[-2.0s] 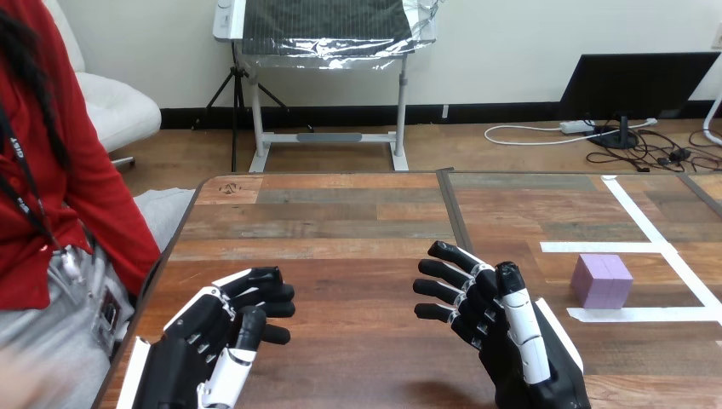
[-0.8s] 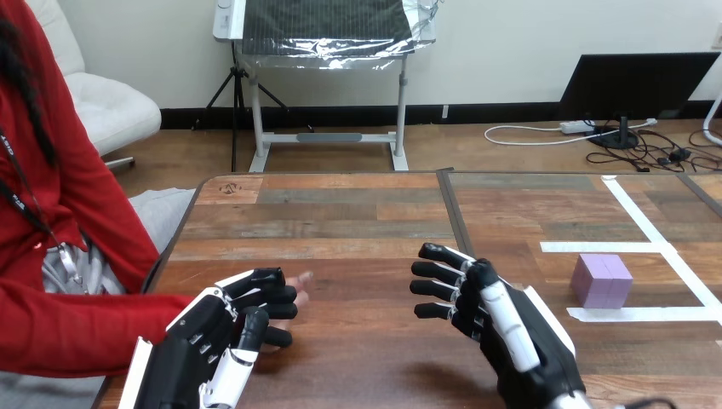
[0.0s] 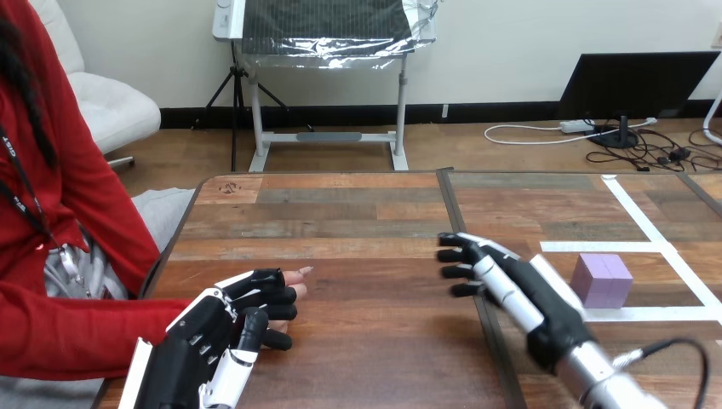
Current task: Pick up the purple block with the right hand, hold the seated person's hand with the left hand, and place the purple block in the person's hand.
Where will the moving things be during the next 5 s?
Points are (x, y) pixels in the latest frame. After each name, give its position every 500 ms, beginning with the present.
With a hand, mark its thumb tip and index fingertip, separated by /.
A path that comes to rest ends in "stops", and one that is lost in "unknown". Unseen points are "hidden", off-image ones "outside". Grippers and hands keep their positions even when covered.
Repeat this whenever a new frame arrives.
left robot hand: (257, 311)/(282, 276) (256, 311)/(281, 277) (257, 311)/(282, 277) (258, 311)/(282, 276) (261, 312)/(285, 276) (264, 313)/(287, 277) (267, 313)/(291, 276) (271, 307)/(294, 270) (276, 297)/(298, 259) stops
right robot hand: (467, 246)/(439, 238) (484, 225)/(469, 223) (503, 201)/(500, 203) (520, 181)/(528, 174) (533, 166)/(551, 151) (544, 169)/(575, 135) (542, 199)/(588, 160) (541, 218)/(594, 181) (542, 230)/(596, 200) (539, 254)/(593, 226) (535, 277)/(588, 243)

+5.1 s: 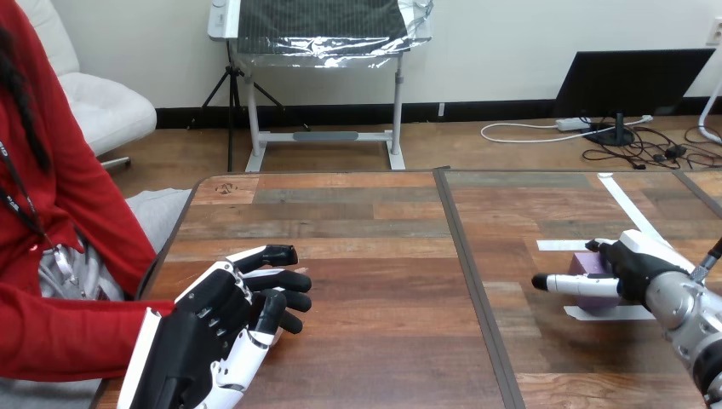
purple block: (597, 279) (594, 280) (594, 280) (594, 280) (588, 282) (585, 287) (591, 294) (593, 295) stops
right robot hand: (534, 281)/(587, 245) (541, 299)/(588, 243) (553, 314)/(588, 244) (560, 323)/(584, 247) (556, 321)/(567, 254) (558, 316)/(563, 260) (558, 311)/(562, 269) (559, 312)/(563, 271) (560, 313)/(564, 272) (557, 314)/(564, 270) (557, 315)/(566, 267)

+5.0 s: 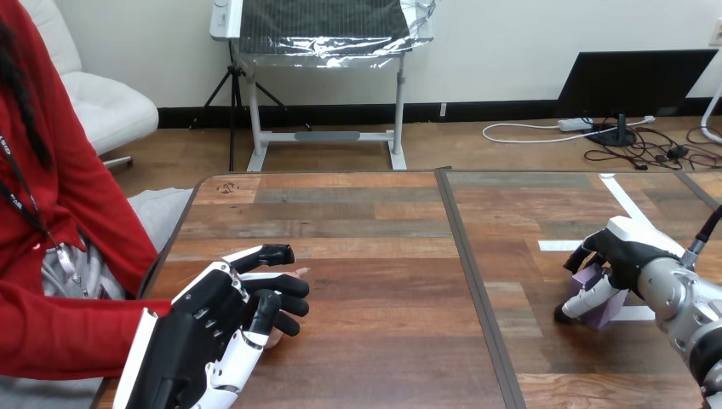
purple block: (598, 297) (599, 298) (601, 300) (604, 301) (606, 303) (607, 304) (612, 305) (616, 306) (616, 305) (610, 304) (601, 301)
right robot hand: (557, 315)/(566, 267) (556, 315)/(565, 264) (558, 316)/(567, 266) (560, 317)/(569, 267) (562, 317)/(571, 267) (563, 317)/(573, 266) (564, 317)/(576, 269) (567, 317)/(580, 270) (567, 315)/(580, 273) (563, 307)/(575, 273) (557, 294)/(572, 263)

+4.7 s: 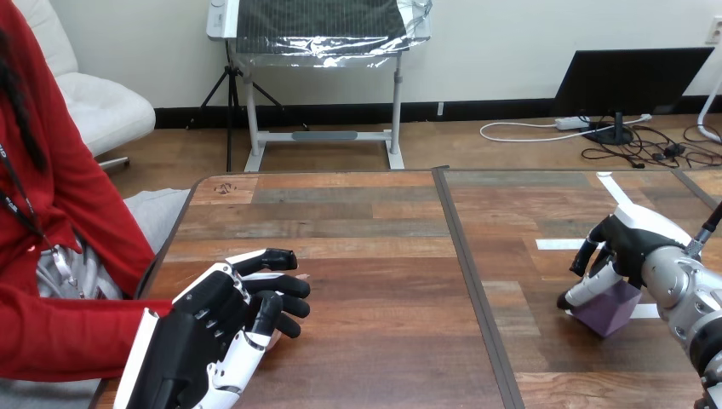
purple block: (607, 304) (598, 299) (581, 292) (574, 289) stops
left robot hand: (273, 295)/(297, 261) (267, 294)/(293, 262) (254, 282)/(279, 253) (248, 277)/(274, 251) (248, 275)/(276, 254) (247, 275)/(276, 259) (245, 275)/(274, 262) (244, 275)/(273, 264) (246, 277)/(274, 267) stops
right robot hand: (561, 303)/(573, 271) (555, 288)/(572, 258) (549, 276)/(566, 245) (542, 268)/(558, 236) (536, 262)/(551, 229) (535, 266)/(548, 232) (534, 274)/(545, 233) (533, 281)/(543, 232) (536, 288)/(548, 235) (541, 295)/(553, 240) (546, 302)/(558, 248)

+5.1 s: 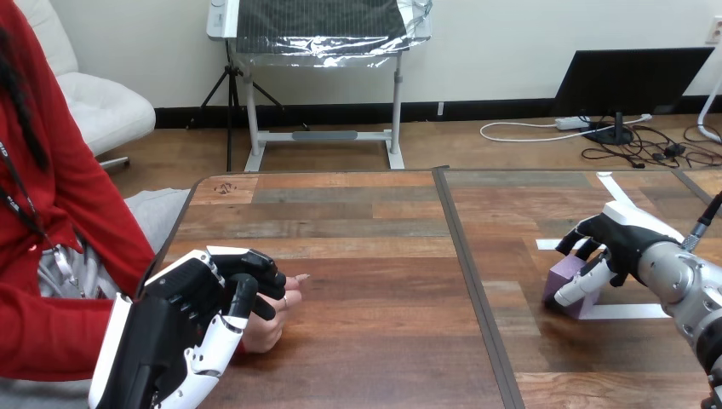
purple block: (573, 287) (573, 286) (571, 285) (569, 284) (564, 283) (559, 282) stops
right robot hand: (547, 303)/(560, 250) (557, 305)/(569, 252) (564, 307)/(573, 255) (567, 303)/(576, 257) (565, 299)/(575, 257) (561, 298)/(572, 255) (559, 296)/(571, 254) (556, 295)/(569, 253) (557, 302)/(570, 256) (554, 310)/(566, 255) (553, 310)/(566, 255)

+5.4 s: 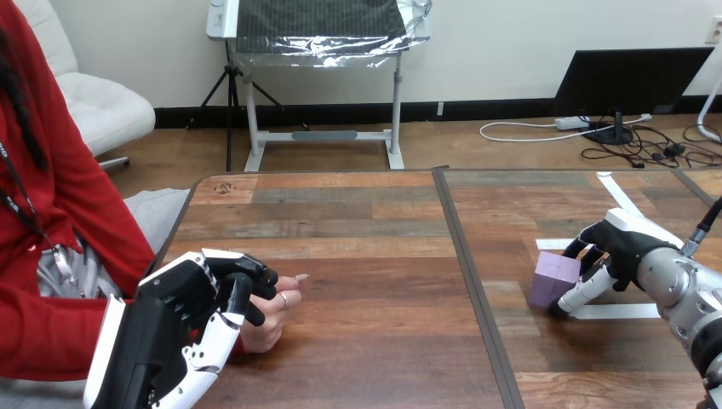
right robot hand: (553, 310)/(565, 255) (552, 308)/(563, 255) (551, 304)/(560, 254) (540, 284)/(551, 247) (536, 281)/(548, 247) (536, 281)/(548, 247) (536, 281)/(548, 247) (537, 282)/(548, 249) (540, 290)/(553, 251) (544, 297)/(557, 253) (545, 298)/(557, 253)

